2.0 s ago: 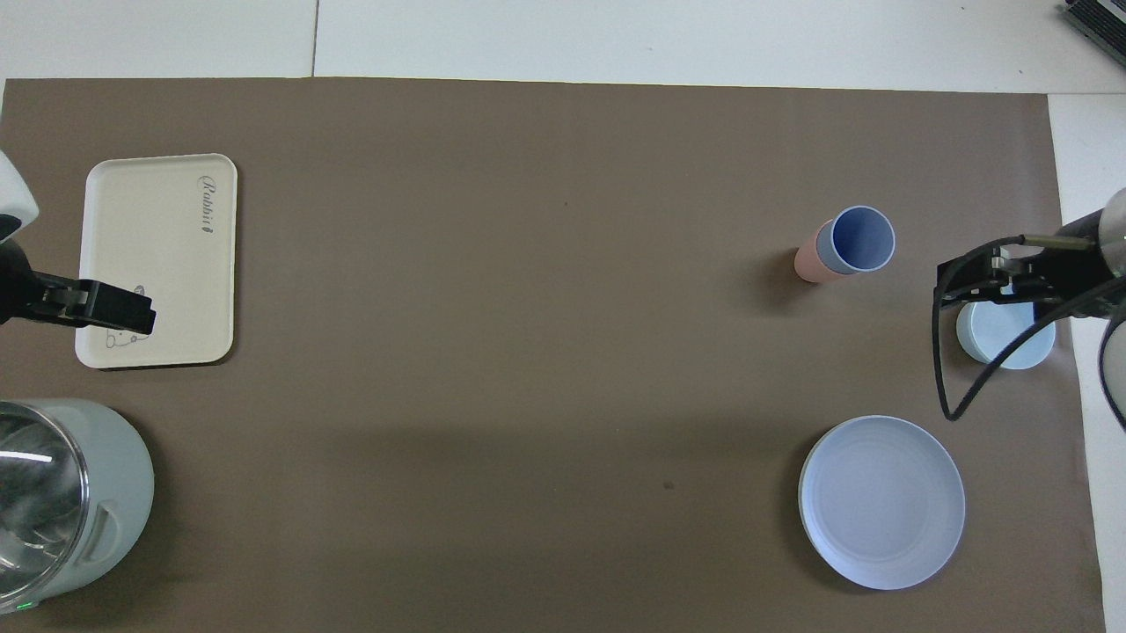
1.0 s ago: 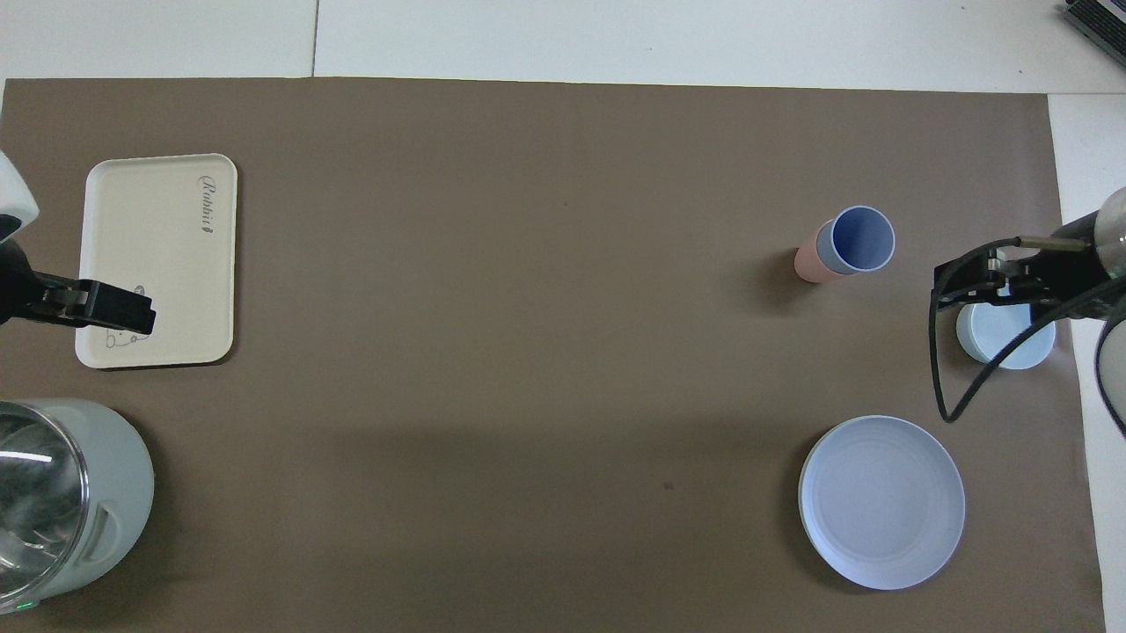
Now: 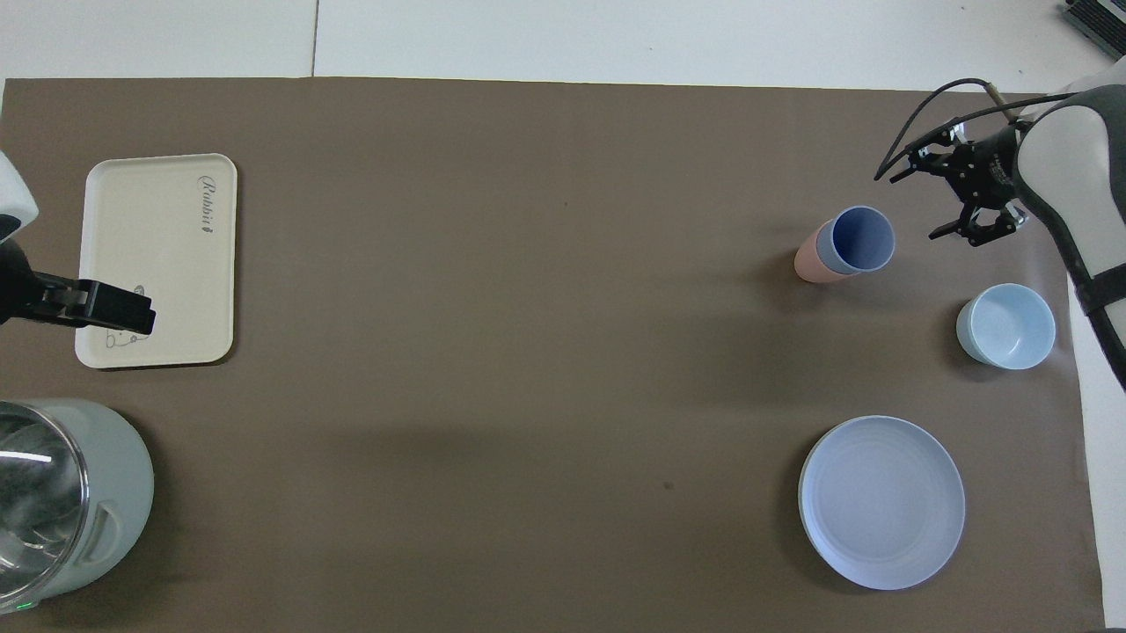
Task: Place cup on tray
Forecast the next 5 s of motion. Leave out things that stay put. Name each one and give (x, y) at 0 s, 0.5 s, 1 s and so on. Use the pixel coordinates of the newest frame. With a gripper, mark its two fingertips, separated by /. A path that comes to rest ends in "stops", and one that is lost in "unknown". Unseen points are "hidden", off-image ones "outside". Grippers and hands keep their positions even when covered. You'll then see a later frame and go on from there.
blue cup: (850, 244) (850, 244) (847, 246) (838, 245) (808, 247) (736, 255) (630, 243) (563, 253) (549, 257) stops
pink cup: (836, 251) (836, 251) (833, 251) (826, 250) (802, 252) (730, 260) (632, 247) (570, 256) stops
robot's left gripper: (144, 320)/(45, 311) (144, 320)/(45, 311) (144, 320)/(45, 311) (144, 320)/(45, 311) (144, 320)/(45, 311) (144, 320)/(45, 311) (144, 320)/(45, 311) (148, 322)/(49, 312) (346, 273)/(259, 283) (495, 249)/(421, 274) (543, 249)/(480, 271)
robot's right gripper: (932, 229)/(896, 178) (877, 240)/(852, 189) (844, 264)/(824, 213) (828, 277)/(809, 226) (799, 284)/(785, 236) (730, 295)/(712, 243) (635, 288)/(622, 231) (569, 298)/(559, 238) stops

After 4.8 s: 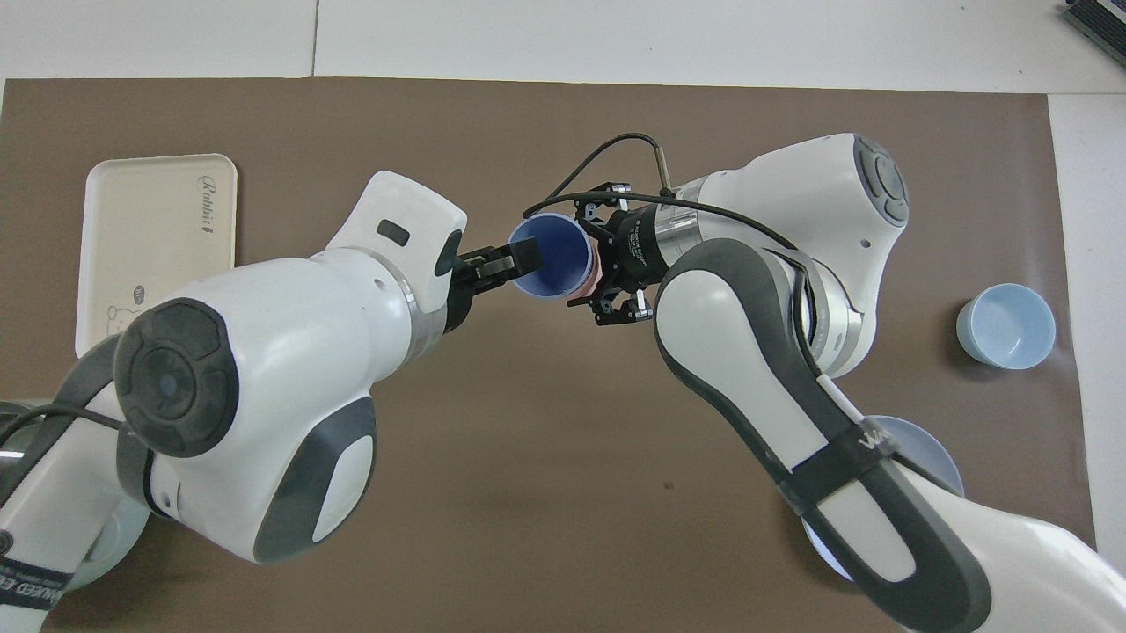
blue cup: (552, 257) (552, 257) (530, 241) (361, 201) (210, 205) (113, 227) (137, 252) stops
pink cup: (563, 258) (563, 258) (564, 257) (611, 236) (710, 232) (806, 238) (830, 247) (841, 251) stops
robot's left gripper: (524, 249)/(458, 272) (547, 253)/(508, 268) (505, 248)/(501, 249) (318, 211)/(314, 214) (53, 212)/(50, 215) (81, 236)/(78, 238) (104, 255)/(97, 258) (84, 224)/(13, 238) (216, 264)/(135, 254) (166, 297)/(69, 280) (155, 291)/(58, 278)
robot's right gripper: (571, 297)/(560, 235) (571, 297)/(560, 235) (572, 294)/(562, 232) (608, 276)/(601, 214) (714, 256)/(712, 198) (792, 274)/(791, 222) (815, 279)/(817, 230) (828, 281)/(833, 232) (882, 296)/(876, 239) (959, 281)/(909, 245) (977, 269)/(899, 266)

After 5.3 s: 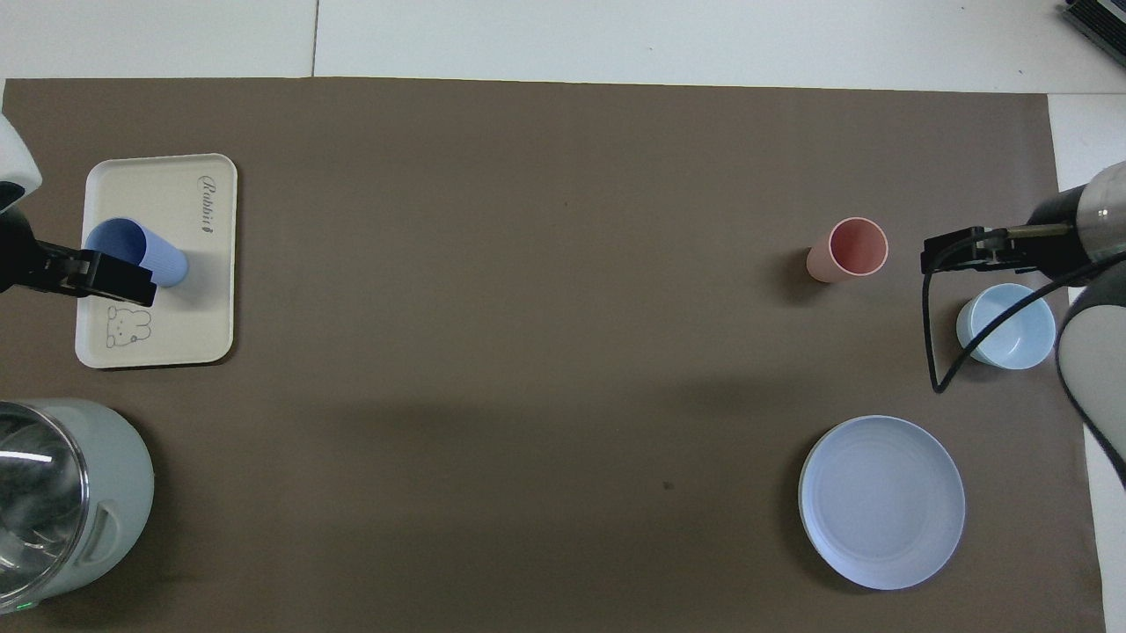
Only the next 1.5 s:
robot's right gripper: (1013, 262)/(926, 262) (1085, 271)/(984, 272) (1073, 297)/(972, 293) (1064, 300)/(963, 295)

